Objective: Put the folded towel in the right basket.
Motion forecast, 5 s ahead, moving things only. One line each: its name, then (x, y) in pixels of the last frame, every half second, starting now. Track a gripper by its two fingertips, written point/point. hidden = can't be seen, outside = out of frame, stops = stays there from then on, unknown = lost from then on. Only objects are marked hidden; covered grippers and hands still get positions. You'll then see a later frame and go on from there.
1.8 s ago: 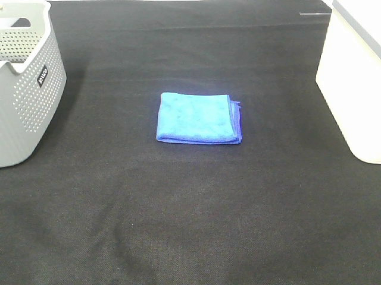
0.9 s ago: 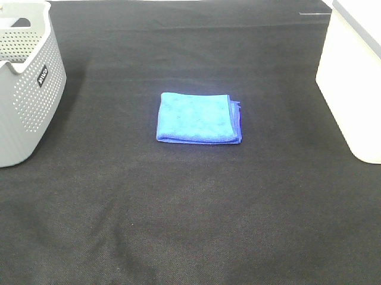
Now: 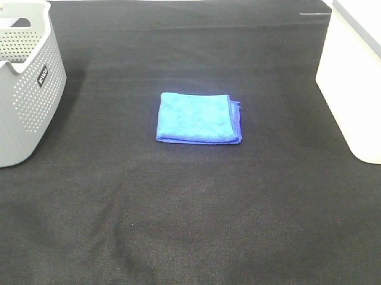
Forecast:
black robot gripper: outside outside outside outside outside outside (299, 19)/(357, 40) (257, 63)/(304, 81) (214, 107)/(250, 121) (213, 108)/(248, 121) (190, 117)/(220, 120)

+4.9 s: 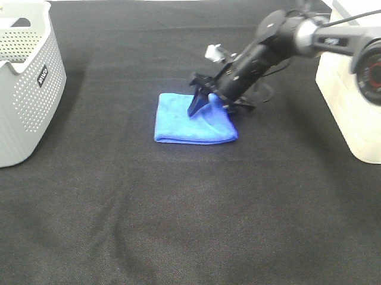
folded blue towel: (194, 119) (188, 119) (243, 65) (282, 26) hidden hidden hidden hidden hidden hidden hidden
black robot gripper: (190, 116)/(223, 121) (190, 121)/(202, 120) (241, 56)/(249, 55) (277, 9)/(284, 8) outside outside outside outside outside outside outside

